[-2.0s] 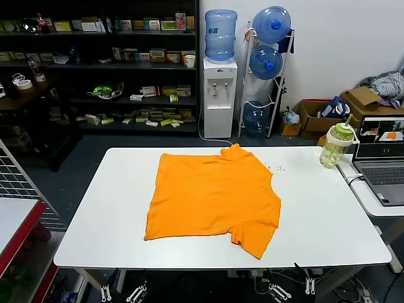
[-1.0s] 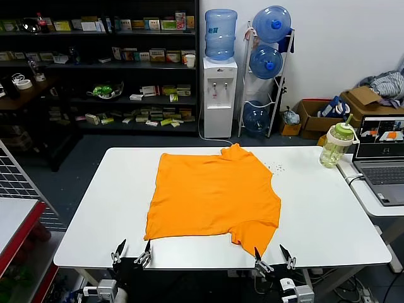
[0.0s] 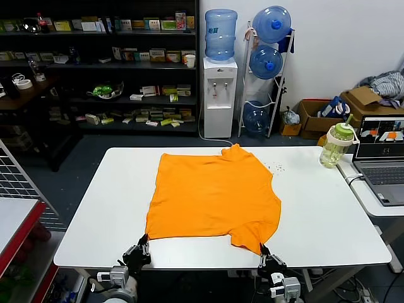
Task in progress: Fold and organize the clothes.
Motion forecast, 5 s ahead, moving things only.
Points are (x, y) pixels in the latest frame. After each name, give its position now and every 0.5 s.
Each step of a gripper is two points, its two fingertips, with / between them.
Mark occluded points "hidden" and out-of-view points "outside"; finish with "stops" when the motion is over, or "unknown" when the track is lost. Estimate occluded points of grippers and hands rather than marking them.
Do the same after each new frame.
orange T-shirt: (215, 199) (215, 203) (218, 216) (216, 205) (213, 193) (214, 194) (216, 194) (217, 194) (217, 195) (217, 197) (218, 208)
robot's left gripper: (144, 233)/(147, 233) (142, 235)/(144, 235) (142, 245)/(143, 245) (147, 217)/(149, 217) (145, 194)/(146, 194) (140, 191)/(152, 192) (135, 210)/(158, 211) (138, 215)/(160, 214) (146, 214)/(157, 214) (149, 214)/(151, 213) (144, 222)/(146, 222)
robot's right gripper: (263, 246)/(261, 246) (271, 247)/(269, 248) (277, 253)/(275, 253) (276, 213)/(274, 213) (266, 195)/(264, 195) (272, 187)/(261, 188) (288, 208)/(266, 213) (288, 221)/(268, 224) (284, 222)/(277, 223) (285, 222)/(283, 222) (295, 236)/(293, 237)

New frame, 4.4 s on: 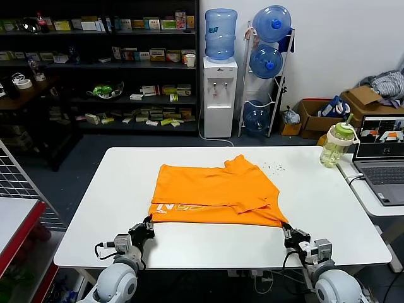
orange T-shirt: (217, 195) (218, 206) (220, 216) (220, 220) (220, 220) (220, 220) (220, 220) (220, 220) (220, 219) (221, 225) (223, 232)
robot's left gripper: (150, 214)/(152, 214) (145, 218)/(147, 218) (141, 242)/(148, 241) (135, 215)/(156, 214) (141, 185)/(161, 184) (146, 183)/(165, 182) (151, 186)/(165, 185) (158, 185)/(162, 184) (156, 184)/(157, 184) (155, 197)/(156, 197) (154, 212)/(160, 212)
robot's right gripper: (284, 222)/(282, 222) (293, 231)/(291, 232) (304, 249)/(297, 250) (299, 206)/(279, 208) (269, 171)/(249, 172) (258, 175)/(240, 176) (249, 178)/(240, 179) (245, 175)/(243, 175) (255, 176)/(254, 176) (271, 199)/(269, 199) (281, 215)/(272, 216)

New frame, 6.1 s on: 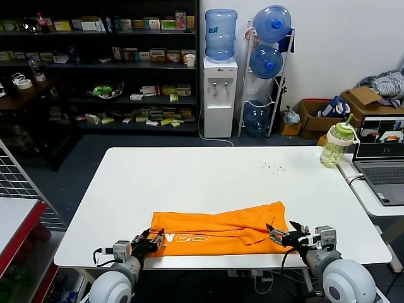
orange T-shirt: (223, 232) (195, 229) (168, 226) (148, 224) (139, 223) (151, 223) stops
robot's left gripper: (149, 228)/(164, 229) (155, 227)/(158, 227) (134, 219)/(136, 219) (70, 206)/(73, 206) (90, 205)/(92, 205) (152, 207)/(154, 206) (167, 211)/(175, 210) (134, 211)/(155, 207) (115, 215)/(135, 214) (116, 219)/(133, 218) (126, 219)/(130, 219)
robot's right gripper: (291, 223)/(267, 226) (291, 223)/(267, 225) (290, 221)/(266, 223) (289, 221)/(265, 223) (294, 226)/(269, 227) (299, 232)/(274, 232) (297, 232)/(273, 232) (295, 230)/(271, 231) (297, 231)/(272, 232) stops

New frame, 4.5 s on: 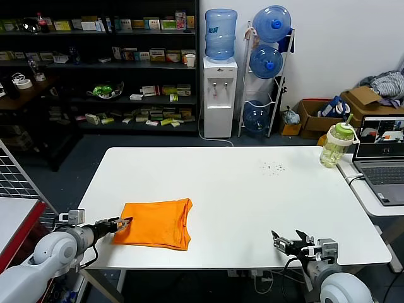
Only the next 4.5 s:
orange T-shirt: (154, 224) (153, 223) (123, 219) (92, 214) (104, 213) (164, 215) (208, 214) (218, 214) (222, 214) (225, 215)
robot's left gripper: (116, 219)/(133, 218) (126, 219)/(130, 219) (122, 214)/(123, 214) (74, 204)/(76, 204) (74, 198)/(76, 199) (183, 203)/(185, 203) (239, 202)/(241, 202) (241, 195)/(247, 195) (192, 181)/(210, 182) (130, 199)/(155, 202)
robot's right gripper: (297, 232)/(273, 232) (298, 232)/(273, 233) (298, 227)/(273, 228) (296, 219)/(271, 221) (298, 221)/(272, 223) (316, 237)/(289, 236) (323, 243)/(295, 241) (322, 237)/(295, 236) (323, 214)/(296, 216) (338, 214)/(309, 217)

